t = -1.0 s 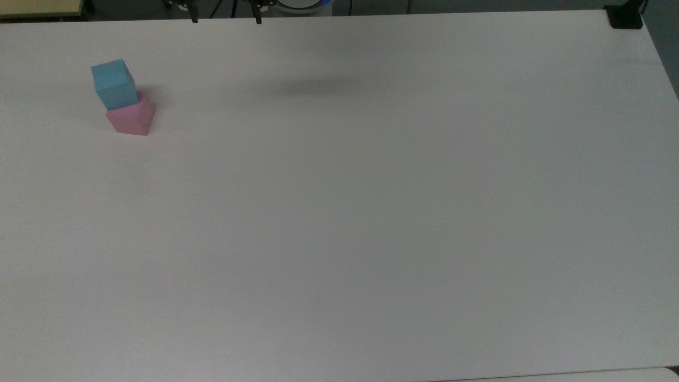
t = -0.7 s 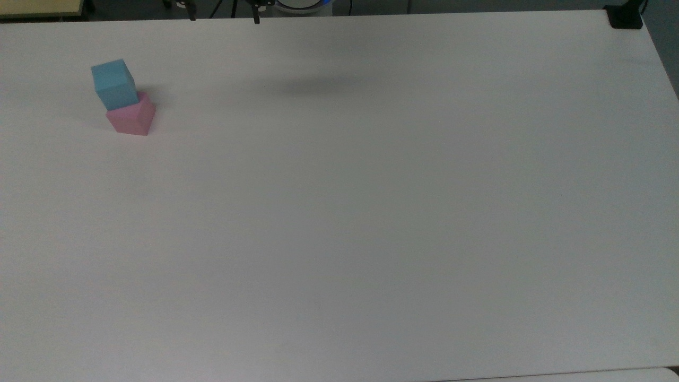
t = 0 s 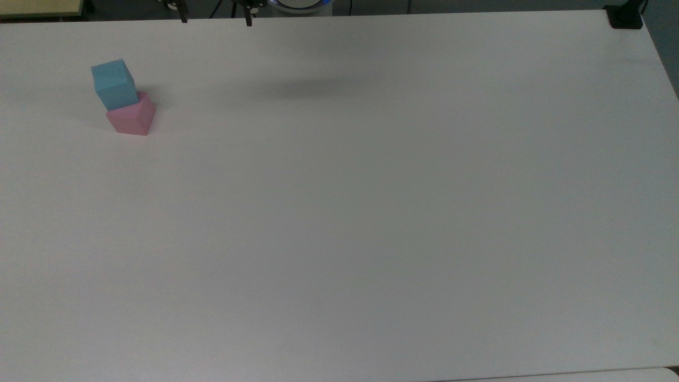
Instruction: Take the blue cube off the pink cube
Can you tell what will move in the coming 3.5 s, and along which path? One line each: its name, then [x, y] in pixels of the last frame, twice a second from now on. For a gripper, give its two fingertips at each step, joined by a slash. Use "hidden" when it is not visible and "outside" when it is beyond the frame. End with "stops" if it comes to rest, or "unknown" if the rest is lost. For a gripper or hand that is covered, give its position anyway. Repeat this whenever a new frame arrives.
blue cube: [115, 85] [115, 85] [115, 85] [115, 85] [122, 82] [145, 74] [259, 85] [287, 100]
gripper: [189, 18]/[247, 22] [111, 21]/[168, 16] [89, 59]/[141, 53] [84, 75]/[133, 65] [94, 89]/[130, 82] [122, 76]/[150, 71] [250, 90]/[276, 87] [273, 103]/[297, 100]

